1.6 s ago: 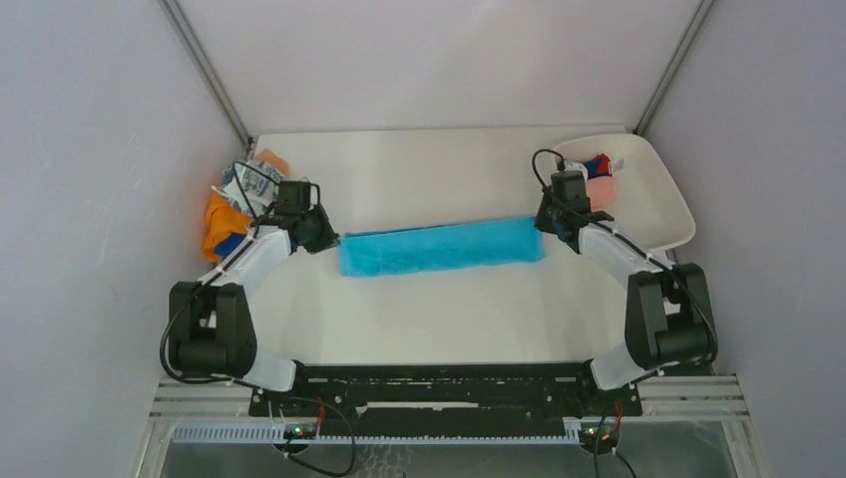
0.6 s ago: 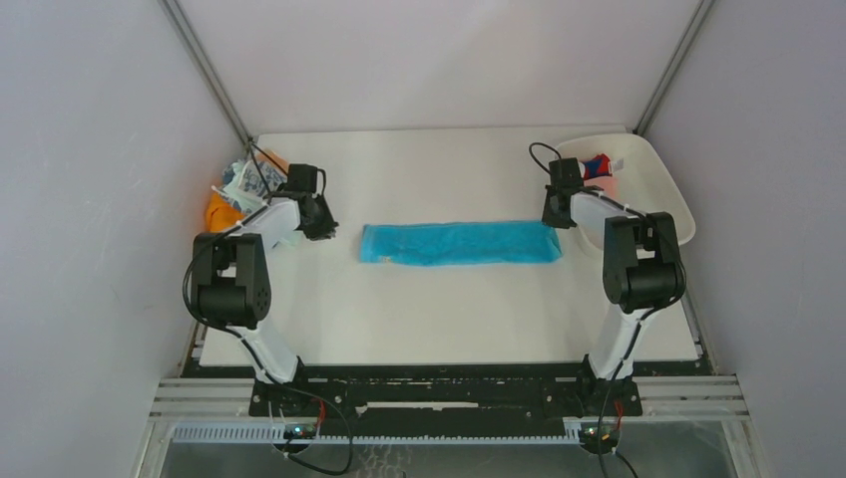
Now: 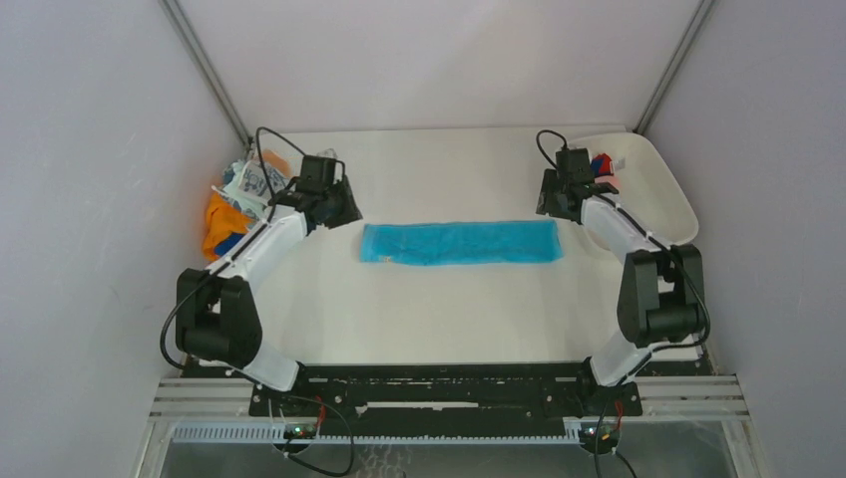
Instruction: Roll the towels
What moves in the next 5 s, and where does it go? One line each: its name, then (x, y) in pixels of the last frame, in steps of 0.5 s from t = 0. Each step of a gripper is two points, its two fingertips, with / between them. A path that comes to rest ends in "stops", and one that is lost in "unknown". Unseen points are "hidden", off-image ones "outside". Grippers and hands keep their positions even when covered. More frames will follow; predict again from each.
turquoise towel: (460, 243) (450, 249) (441, 254) (434, 260) (433, 263) (432, 270) stops
robot's left gripper: (351, 219)/(361, 216) (378, 243)/(384, 241) (352, 285)/(358, 283) (349, 278)/(357, 275) (353, 289)/(358, 285) (346, 303)/(352, 299) (344, 272)/(350, 268) (341, 286)/(346, 282) (324, 285)/(330, 280) stops
robot's right gripper: (543, 210)/(562, 213) (528, 235)/(546, 239) (518, 245)/(536, 249) (513, 236)/(526, 242) (520, 247)/(532, 255) (521, 242)/(535, 249) (502, 221)/(513, 228) (505, 223)/(516, 230) (491, 227)/(504, 230) (485, 235)/(499, 237) (485, 235)/(499, 238)

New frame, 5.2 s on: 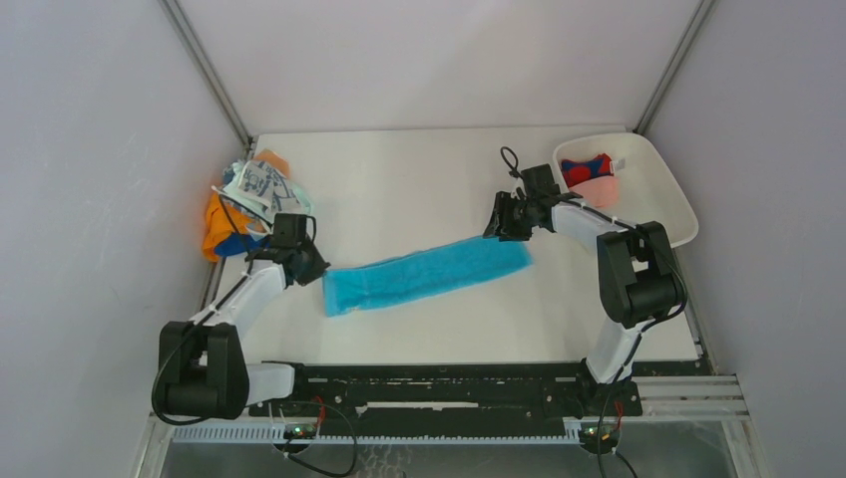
robot's left gripper: (322, 272)/(322, 272) (319, 271)/(319, 271) (316, 273)/(316, 273) (312, 268)/(319, 264) (361, 273)/(368, 268) (402, 277)/(405, 274) (372, 293)/(373, 290) (334, 297)/(335, 294) (324, 291)/(326, 287) (358, 285)/(360, 283) (352, 299)/(356, 295)
robot's right gripper: (485, 235)/(499, 238) (490, 241)/(504, 244) (492, 242)/(506, 245) (487, 239)/(502, 242) (458, 261)/(470, 266) (447, 267)/(456, 273) (450, 265)/(458, 272) (457, 261)/(465, 268) stops

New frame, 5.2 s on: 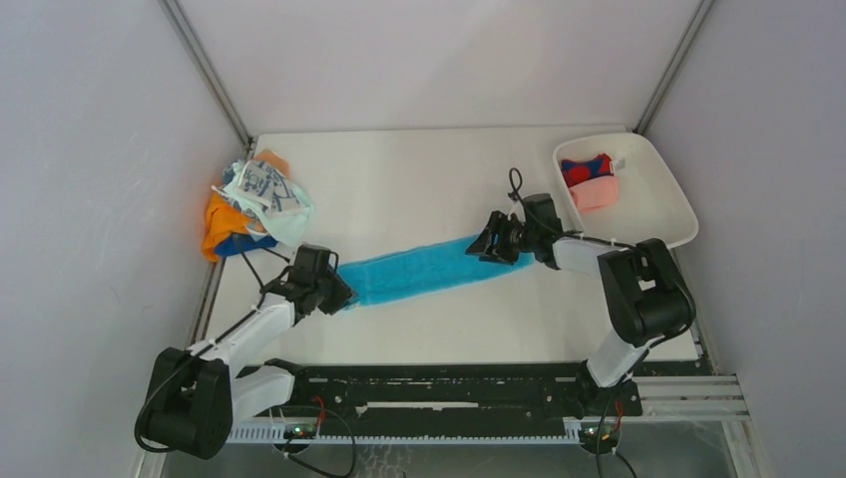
turquoise towel: (430, 268) (430, 268) (430, 268) (430, 268) (443, 263) (461, 256) (447, 260) (445, 259) (440, 261) (437, 265) (434, 267)
robot's left gripper: (348, 299)/(354, 293) (328, 278)/(340, 271) (318, 288)/(332, 280) (321, 290)/(335, 282) (320, 281)/(334, 272) (341, 274)/(359, 259) (376, 267)/(386, 258) (383, 279)/(386, 276) (384, 280)/(387, 277) stops
robot's right gripper: (468, 250)/(481, 256) (516, 226)/(537, 230) (517, 246)/(538, 246) (519, 250)/(532, 249) (536, 245)/(537, 245) (540, 216)/(540, 216) (491, 224)/(492, 224) (469, 234)/(470, 234) (438, 248)/(439, 248) (417, 257)/(417, 257) (411, 263)/(412, 262)

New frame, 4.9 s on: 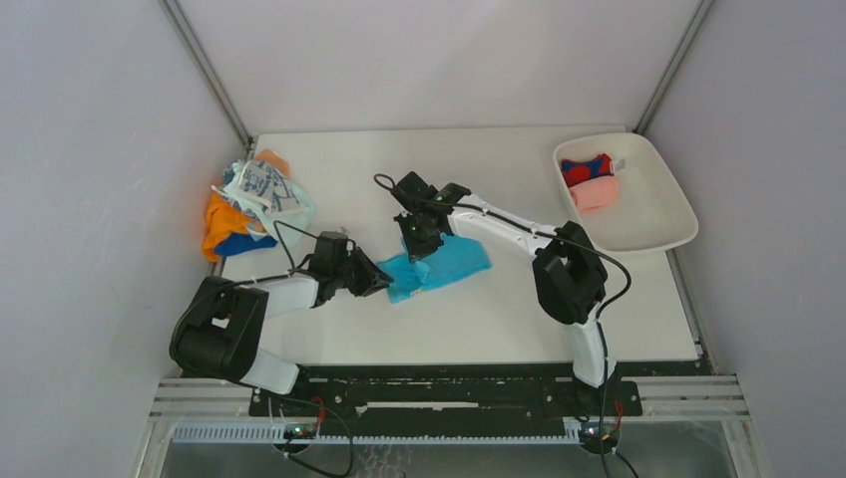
robot's left gripper: (389, 283)/(392, 280) (390, 283)/(392, 280) (390, 283)/(393, 281) (390, 283)/(394, 280) (381, 287)/(390, 278) (361, 290)/(373, 280) (376, 277)/(385, 271) (379, 279)/(390, 270) (388, 286)/(399, 278) (381, 290)/(394, 279) (380, 299)/(393, 286)
robot's right gripper: (412, 260)/(413, 260) (403, 269)/(405, 268) (399, 269)/(400, 268) (395, 278)/(399, 276) (391, 270)/(402, 267) (407, 251)/(420, 249) (427, 258)/(438, 259) (435, 257)/(445, 259) (461, 260)/(470, 265) stops

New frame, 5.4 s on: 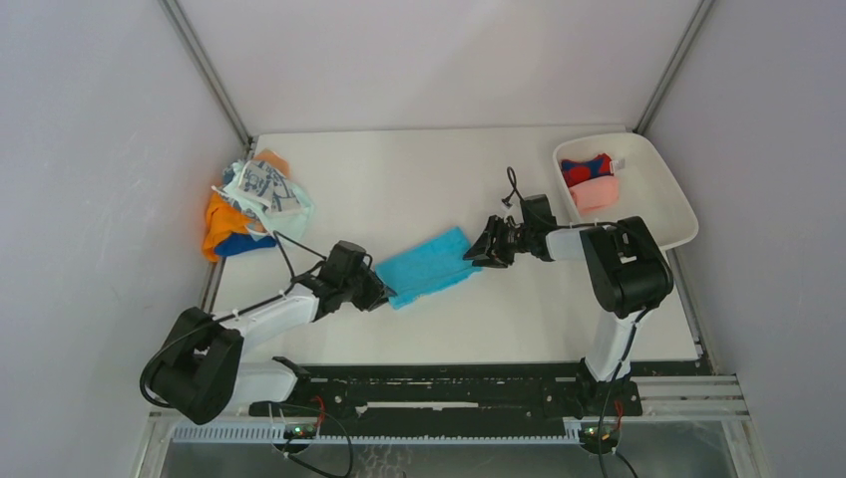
robot's right gripper: (466, 256)/(474, 261) (467, 256)/(474, 261) (468, 255)/(476, 261) (470, 250)/(480, 255) (470, 263)/(483, 265) (472, 275)/(483, 275) (486, 258)/(486, 258) (481, 255)/(496, 256) (482, 256)/(484, 256) (489, 260)/(494, 261) (455, 243)/(465, 242)

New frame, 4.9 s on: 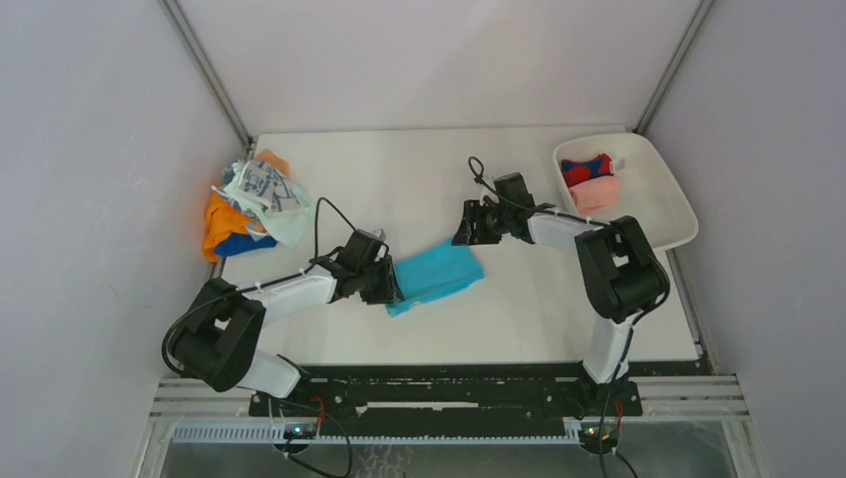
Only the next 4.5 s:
robot's left gripper: (393, 300)/(402, 298) (394, 299)/(403, 298) (395, 299)/(405, 297) (396, 299)/(405, 297) (397, 299)/(407, 297) (394, 298)/(405, 296) (394, 298)/(405, 296) (399, 296)/(409, 294) (399, 296)/(409, 293) (377, 267)/(401, 260)
robot's right gripper: (454, 242)/(467, 241) (470, 244)/(471, 244) (472, 241)/(484, 244) (475, 273)/(483, 275) (490, 273)/(490, 273) (479, 248)/(491, 253) (424, 259)/(433, 264) (450, 247)/(457, 256) (450, 230)/(457, 239) (462, 246)/(470, 256)

